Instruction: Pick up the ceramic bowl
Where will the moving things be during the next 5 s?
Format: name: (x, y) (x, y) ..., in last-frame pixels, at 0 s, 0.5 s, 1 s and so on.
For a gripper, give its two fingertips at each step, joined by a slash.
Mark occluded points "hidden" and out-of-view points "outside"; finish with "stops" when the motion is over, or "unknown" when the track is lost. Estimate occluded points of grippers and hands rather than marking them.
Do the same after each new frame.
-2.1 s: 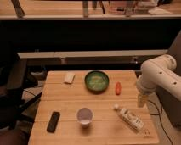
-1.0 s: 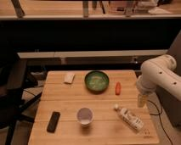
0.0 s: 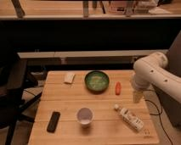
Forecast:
robot's right gripper: (136, 102)/(131, 82) (132, 98)/(125, 78) (128, 94)/(120, 76) (125, 92)/(115, 74) (123, 91)/(113, 74) (121, 89)/(110, 74) (119, 88)/(107, 74) (117, 89)/(106, 76) (116, 89)/(104, 77) (115, 90)/(103, 78) (114, 91)/(102, 79)

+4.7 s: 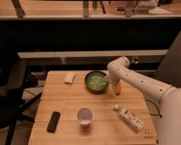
green ceramic bowl: (97, 82) (97, 82) (97, 82) (97, 82) (97, 82) (98, 82) (98, 82) (98, 82) (97, 82) (98, 80) (98, 77)
robot's right gripper: (114, 91)/(102, 79) (113, 91)/(101, 80) (112, 92)/(101, 81) (112, 93)/(100, 81) (109, 91)/(102, 85) (106, 89)/(104, 88) (106, 88)/(105, 87) (106, 88)/(105, 87) (106, 87)/(105, 85) (107, 84)/(106, 83) (108, 81)/(106, 80)

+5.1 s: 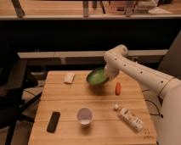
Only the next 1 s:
green ceramic bowl: (98, 76) (98, 74) (98, 72)
robot's right gripper: (108, 80)/(107, 79) (109, 77)/(107, 76) (109, 74)/(107, 73)

